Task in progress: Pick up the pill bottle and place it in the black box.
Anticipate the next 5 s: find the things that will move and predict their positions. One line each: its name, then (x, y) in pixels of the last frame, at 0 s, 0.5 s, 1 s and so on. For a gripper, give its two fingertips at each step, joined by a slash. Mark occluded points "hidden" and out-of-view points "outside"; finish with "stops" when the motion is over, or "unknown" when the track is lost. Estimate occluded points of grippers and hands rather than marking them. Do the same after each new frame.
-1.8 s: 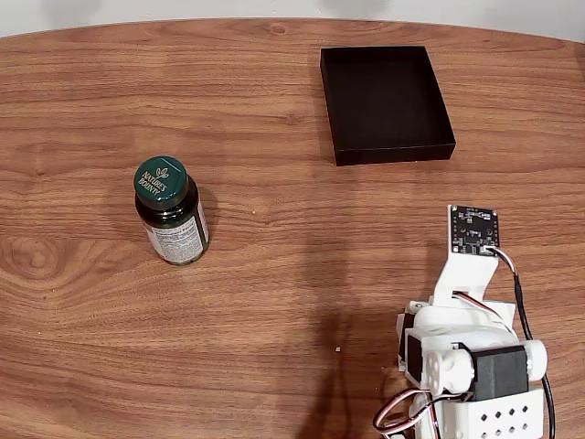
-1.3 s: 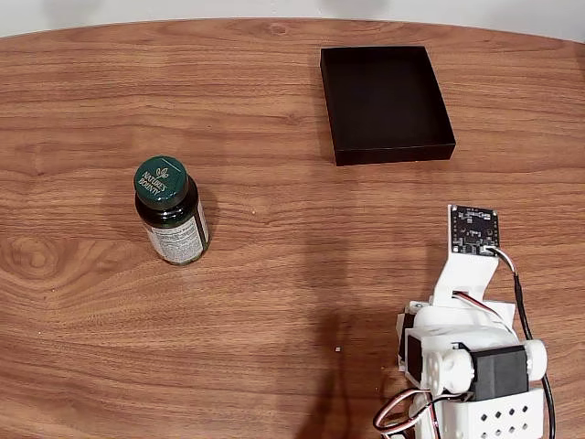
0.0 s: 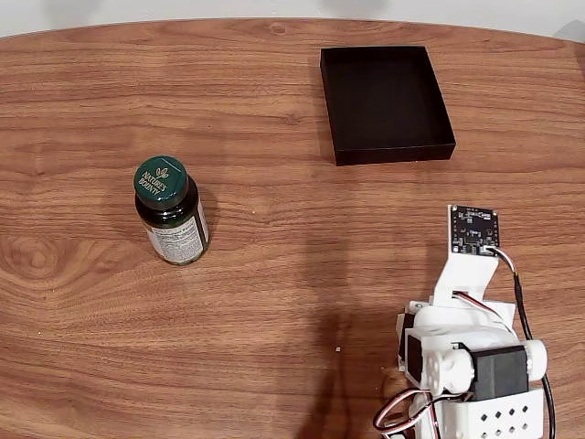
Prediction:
gripper: (437, 214)/(438, 220) (437, 214)/(438, 220) (421, 215)/(422, 221) (421, 215)/(421, 221) (405, 166)/(405, 189) (339, 142)/(329, 186) (241, 172)/(237, 214) (175, 174)/(181, 208) (176, 136)/(177, 168) (184, 127)/(183, 157) (181, 128)/(178, 151)

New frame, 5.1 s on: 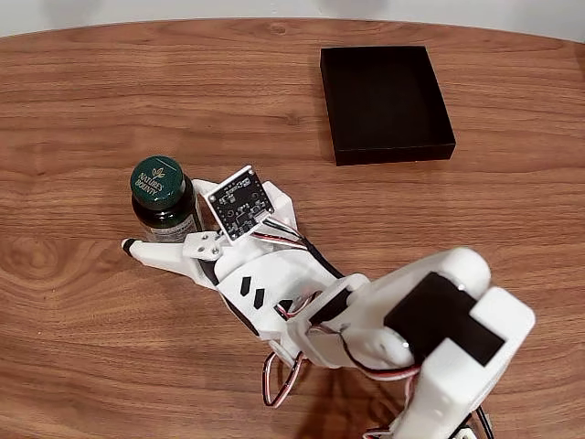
green-capped pill bottle: (169, 211) (169, 210) (164, 205) (163, 203) (209, 169) (283, 111) (351, 60) (396, 40) (387, 53) (374, 58) (369, 56)
gripper: (180, 128)/(177, 151) (177, 131)/(175, 151) (171, 129)/(168, 148) (169, 128)/(167, 144) (200, 90)/(196, 107) (305, 13)/(299, 30) outside outside outside/(422, 8) (414, 3)/(406, 15) (412, 1)/(402, 14)

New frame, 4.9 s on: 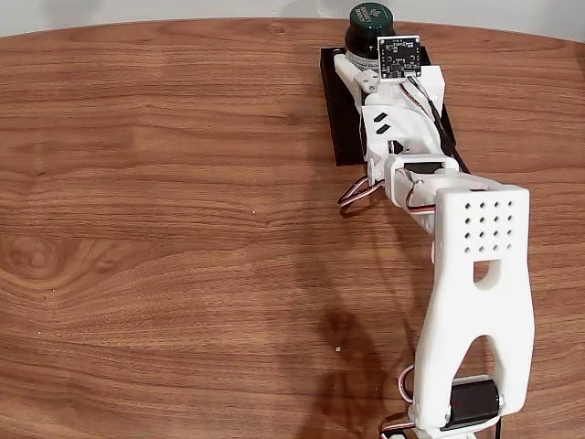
gripper: (413, 2)/(403, 14) (414, 7)/(402, 22) (406, 26)/(390, 52) (412, 27)/(393, 59) (435, 24)/(413, 57) (449, 40)/(428, 76) (452, 76)/(436, 118) (443, 120)/(437, 165) (421, 207)/(422, 216) (431, 227)/(431, 228) (437, 221)/(437, 221)

